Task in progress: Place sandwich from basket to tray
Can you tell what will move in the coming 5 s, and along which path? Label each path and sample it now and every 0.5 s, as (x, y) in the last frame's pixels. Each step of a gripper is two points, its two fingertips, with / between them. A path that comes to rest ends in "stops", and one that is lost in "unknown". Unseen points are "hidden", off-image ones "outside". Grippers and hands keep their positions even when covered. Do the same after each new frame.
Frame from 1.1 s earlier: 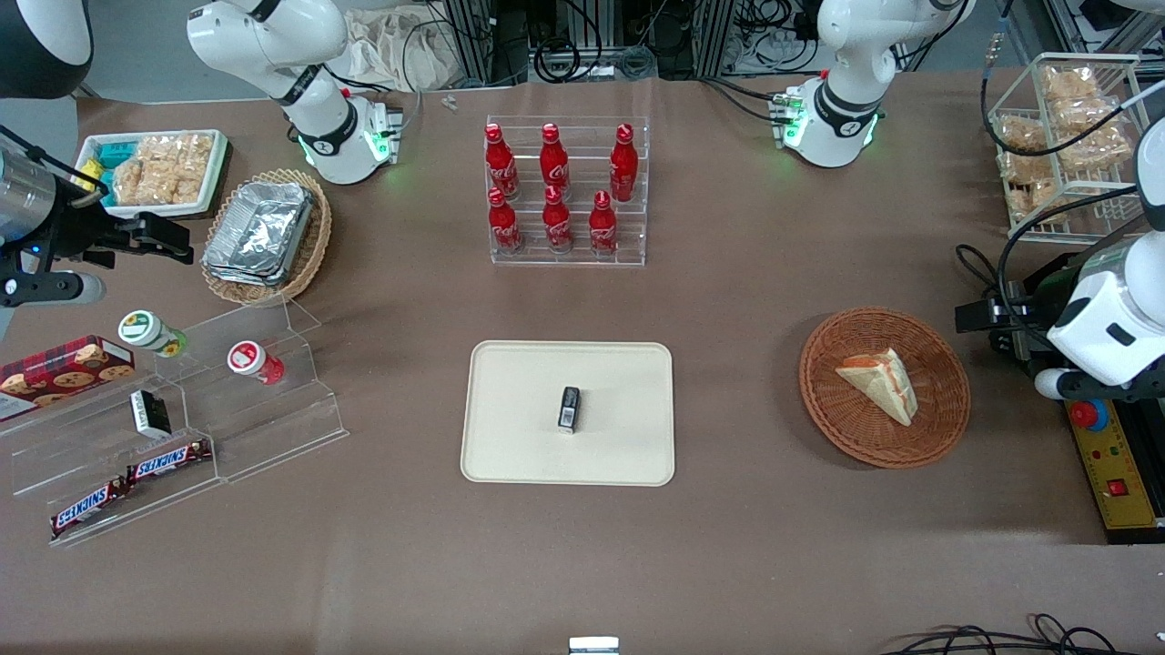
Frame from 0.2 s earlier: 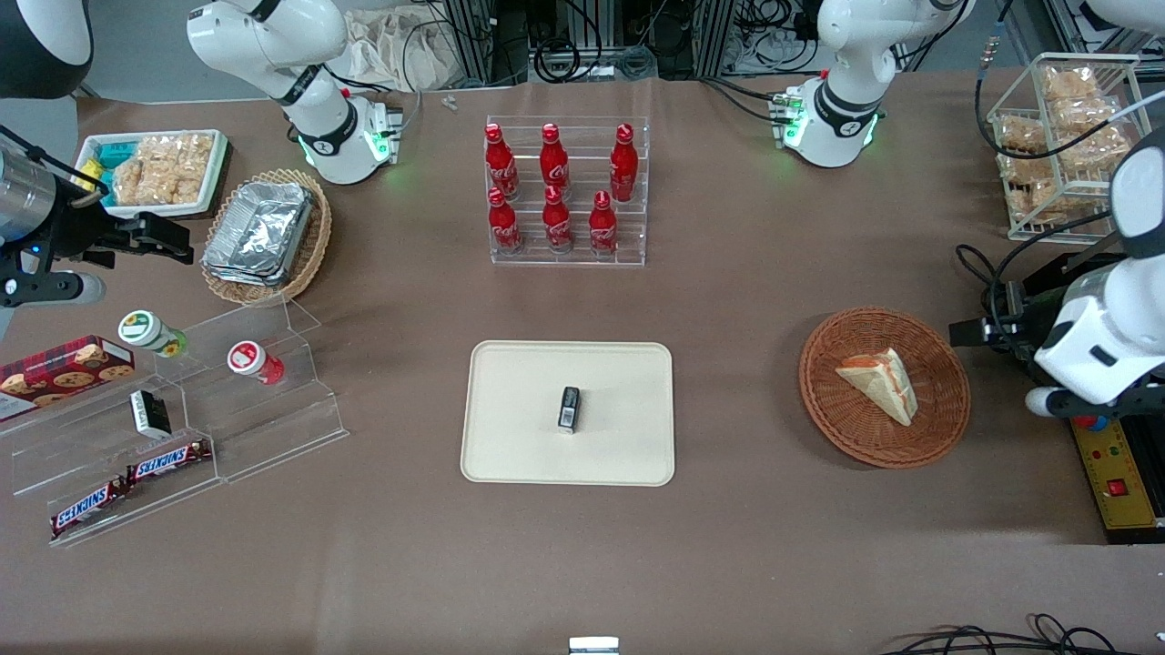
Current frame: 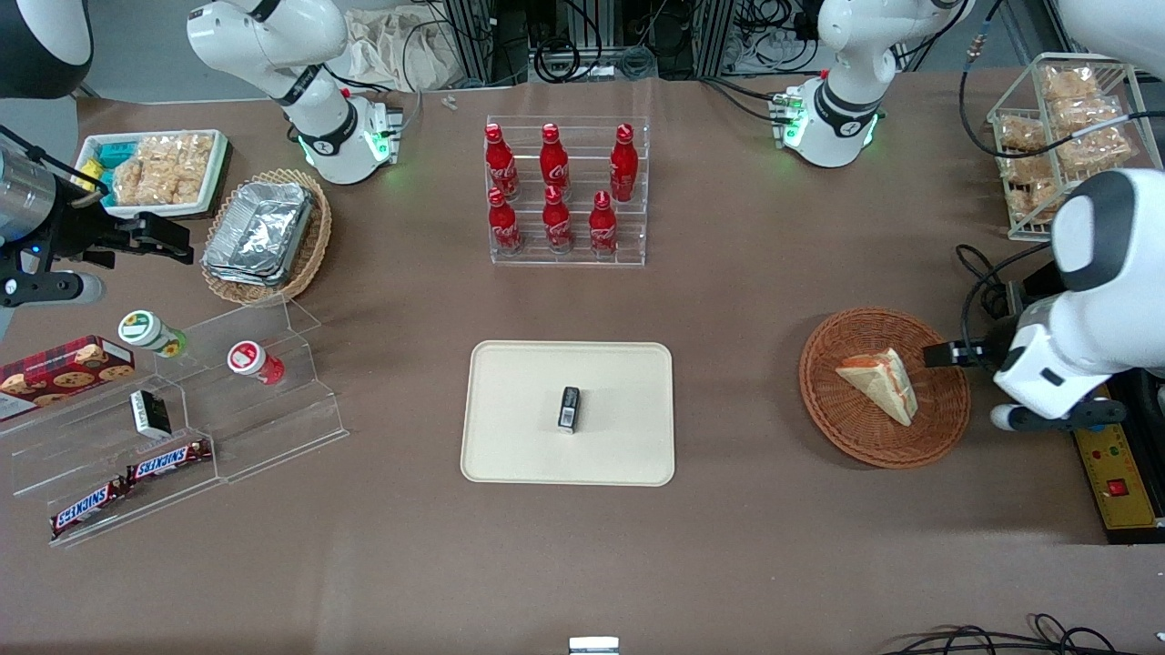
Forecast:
triangular sandwich: (881, 384) (881, 384) (881, 384) (881, 384) (882, 380) (898, 367) (853, 366) (747, 381) (648, 395) stops
gripper: (931, 363)/(993, 358) (888, 365)/(941, 354) (884, 383)/(926, 359) (880, 390)/(916, 364) (879, 386)/(903, 367) (897, 362)/(907, 356) (871, 353)/(884, 347) (725, 364)/(741, 362) (644, 380)/(658, 380) (643, 389)/(658, 389) (630, 392)/(675, 393)

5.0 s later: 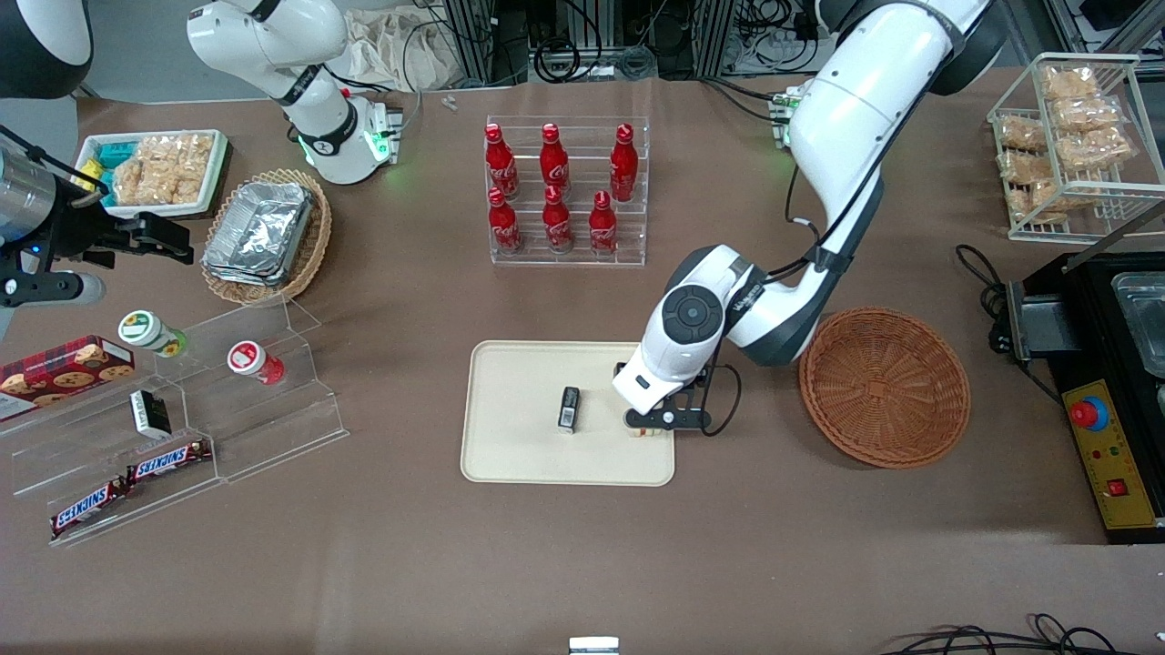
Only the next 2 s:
gripper: (630, 391)/(678, 392) (681, 369)/(738, 370) (783, 351)/(850, 362) (813, 342)/(880, 358) (901, 349)/(974, 357)

